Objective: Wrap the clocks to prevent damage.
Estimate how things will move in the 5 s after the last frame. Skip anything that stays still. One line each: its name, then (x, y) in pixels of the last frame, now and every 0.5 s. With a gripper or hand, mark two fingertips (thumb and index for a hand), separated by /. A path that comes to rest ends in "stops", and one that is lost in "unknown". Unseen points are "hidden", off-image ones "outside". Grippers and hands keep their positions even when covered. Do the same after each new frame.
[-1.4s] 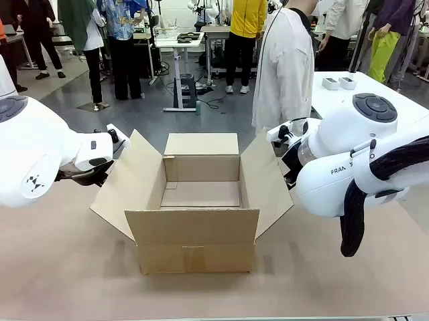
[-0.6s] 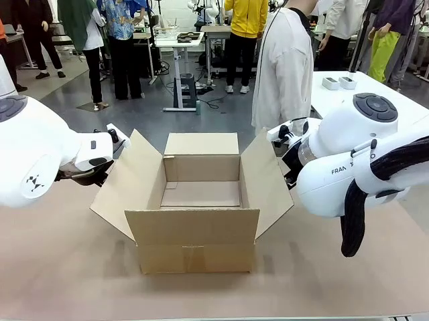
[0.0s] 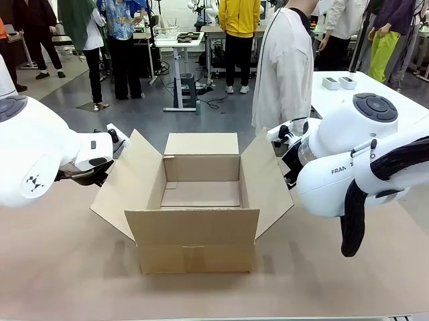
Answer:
small white clock: (330, 84) (330, 84) (330, 84) (330, 84) (329, 83) (332, 84) (345, 93) (361, 102) stops
small white clock: (347, 83) (347, 83) (347, 83) (347, 83) (348, 83) (357, 86) (372, 95) (377, 104) stops
hand on the left: outside outside (310, 111)/(304, 114) (334, 94)/(335, 96) (348, 82)/(356, 85) (355, 85)/(364, 89) (376, 94)/(382, 99) (402, 102)/(408, 108) (413, 114)/(420, 118) (408, 121)/(415, 125) (380, 123)/(383, 127)
hand on the right: outside outside outside outside outside (327, 81)/(336, 80) (338, 93)/(347, 90) outside outside outside outside
robot's left gripper: (127, 198)/(105, 184) (96, 180)/(78, 164) (25, 167)/(20, 144) outside (3, 136)/outside (17, 120)/(20, 101) (6, 97)/(25, 85) outside/(8, 105) (0, 107)/(6, 102) (1, 108)/(6, 103) (4, 104)/(4, 104)
robot's right gripper: (295, 179)/(273, 195) (316, 156)/(293, 172) (370, 138)/(356, 165) (386, 101)/(369, 133) (384, 98)/(364, 128) (367, 90)/(365, 112) (388, 69)/(403, 78) (404, 97)/(424, 110) (400, 105)/(405, 110) (400, 108)/(403, 111) (402, 110)/(402, 110)

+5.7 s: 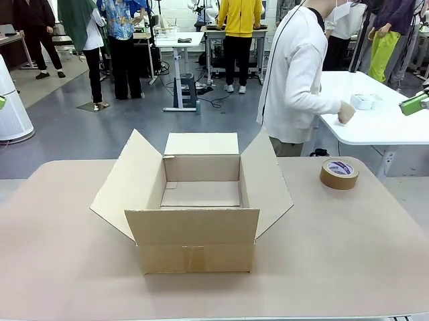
small white clock: (361, 102) (361, 102) (360, 102) (360, 102) (361, 102) (362, 102) (354, 100) (343, 106) hidden hidden hidden
small white clock: (374, 102) (372, 101) (370, 100) (369, 100) (370, 101) (372, 102) (365, 101) (355, 107) hidden hidden hidden
clear bubble wrap sheet: (359, 105) (361, 102) (362, 99) (364, 101) (365, 101) (365, 101) (358, 100) (348, 106) hidden hidden hidden
hand on the left: (342, 119)/(344, 124) (353, 105)/(360, 109) (365, 92)/(376, 94) (365, 99)/(372, 106) (364, 100)/(369, 111) (363, 90)/(374, 93) (366, 96)/(377, 100) (354, 102)/(362, 105) outside outside outside
robot's left gripper: (5, 105)/(5, 105) (34, 76)/(34, 76) (67, 76)/(67, 76) (103, 95)/(102, 95) (106, 100)/(106, 100) (110, 108)/(110, 108) (124, 135)/(124, 135) (139, 150)/(138, 150) (136, 171)/(136, 171) (123, 178)/(123, 178) (126, 193)/(126, 193)
robot's right gripper: (402, 111)/(402, 111) (347, 93)/(347, 93) (293, 96)/(293, 96) (277, 123)/(277, 124) (276, 126)/(275, 127) (268, 131)/(268, 131) (264, 163)/(264, 163) (263, 173)/(263, 173) (273, 178)/(272, 178) (277, 198)/(277, 198) (275, 202)/(275, 202)

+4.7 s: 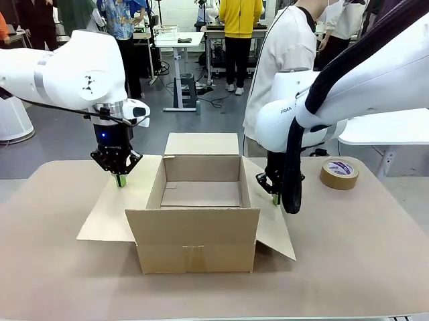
small white clock: hidden hidden hidden hidden hidden (240, 109) (210, 137) (201, 184) (204, 190) stops
small white clock: hidden hidden hidden hidden hidden (245, 88) (212, 129) (200, 198) (202, 205) stops
clear bubble wrap sheet: hidden hidden hidden (279, 109) (267, 104) (241, 99) (211, 133) (200, 190) (203, 197) stops
hand on the left: outside outside outside (258, 109)/(265, 103) (247, 101)/(257, 95) (221, 95)/(233, 92) (193, 126)/(194, 134) (181, 150)/(171, 167) (167, 138)/(165, 149) (160, 160)/(157, 168) (160, 162)/(157, 170)
hand on the right: outside outside outside outside outside outside (228, 122)/(235, 138) (219, 146)/(231, 163) (236, 138)/(238, 147) (246, 162)/(248, 170) (247, 160)/(249, 169)
robot's left gripper: (122, 186)/(122, 186) (128, 196)/(127, 196) (133, 192)/(132, 192) (132, 193)/(132, 193) (132, 193)/(132, 193) (132, 193)/(132, 193) (132, 193)/(132, 193) (132, 193)/(132, 193) (132, 193)/(132, 193) (132, 193)/(132, 193) (120, 174)/(120, 174)
robot's right gripper: (277, 203)/(276, 203) (275, 200)/(274, 200) (274, 200)/(274, 200) (274, 200)/(274, 200) (274, 200)/(274, 200) (274, 200)/(274, 200) (274, 200)/(274, 200) (274, 200)/(274, 200) (274, 200)/(274, 200) (274, 200)/(274, 200) (283, 183)/(282, 183)

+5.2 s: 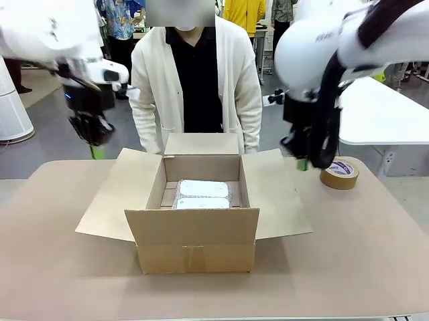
hand on the left: (159, 160)/(157, 169) (175, 131)/(170, 139) (176, 159)/(162, 172) (177, 182)/(153, 205) (181, 169)/(161, 195) (185, 174)/(167, 195) (186, 182)/(168, 201) (187, 188)/(169, 205) stops
hand on the right: (246, 160)/(249, 168) (241, 153)/(240, 161) (238, 145)/(235, 153) (236, 136)/(232, 143) (226, 140)/(222, 147) (209, 154)/(209, 162) outside outside outside outside outside
robot's left gripper: (98, 158)/(98, 158) (60, 136)/(60, 135) (52, 147)/(52, 147) stops
robot's right gripper: (303, 169)/(303, 170) (354, 158)/(354, 158) (367, 165)/(367, 165) (366, 164)/(366, 164) (366, 164)/(366, 164) (366, 164)/(366, 164) (366, 164)/(366, 164) (366, 164)/(366, 164) (346, 173)/(347, 173) (331, 170)/(332, 170) (328, 171)/(328, 171)

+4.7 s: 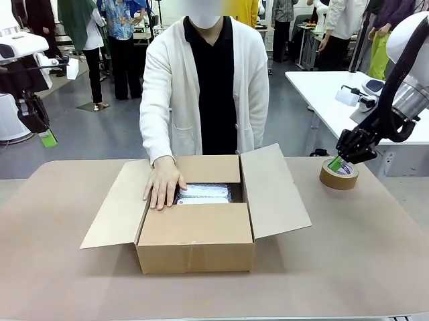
brown cardboard box: (196, 211) (196, 211) (196, 211) (193, 211) (188, 211) stops
hand on the left: (186, 189)/(170, 206) (186, 189)/(170, 206) (186, 189)/(170, 206) (186, 190)/(170, 206) (186, 190)/(170, 206) (186, 191)/(170, 206) (186, 191)/(170, 206) (186, 182)/(172, 196) (177, 174)/(168, 185) (163, 171)/(159, 180) (163, 171)/(159, 180)
robot's right gripper: (331, 169)/(331, 169) (320, 180)/(320, 180) (299, 192)/(299, 192) (275, 195)/(275, 195) (257, 188)/(257, 188) (242, 194)/(242, 194) (239, 191)/(239, 192) (236, 189)/(236, 190) stops

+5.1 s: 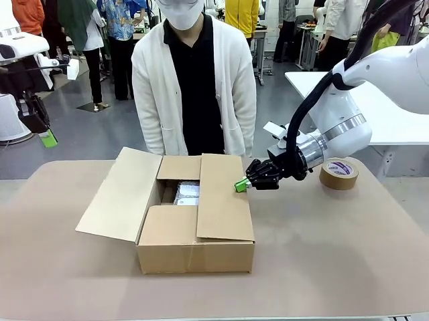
brown cardboard box: (184, 212) (184, 212) (184, 212) (184, 212) (184, 212) (184, 211) (193, 213) (197, 214) stops
brown tape roll: (339, 174) (339, 174) (339, 174) (339, 174) (339, 174) (339, 174) (339, 174) (333, 170) (322, 164) (312, 158) (263, 140)
hand on the left: (163, 171)/(159, 180) (174, 172)/(170, 181) (178, 173)/(174, 181) (180, 173)/(176, 182) (180, 173)/(176, 182) (180, 173)/(176, 182) (180, 173)/(176, 182) (182, 171)/(178, 179) (187, 166)/(183, 174) (192, 162)/(188, 170) (220, 130)/(224, 128)
hand on the right: outside outside outside outside outside outside outside outside outside (300, 142)/(310, 150) (264, 116)/(271, 134)
robot's left gripper: (52, 145)/(52, 145) (72, 158)/(72, 158) (77, 166)/(77, 166) (81, 164)/(81, 163) (96, 191)/(96, 191) (113, 188)/(113, 188) (139, 182)/(139, 182) (168, 194)/(168, 193) (167, 192)/(167, 192) (163, 191)/(163, 191) (164, 190)/(164, 190)

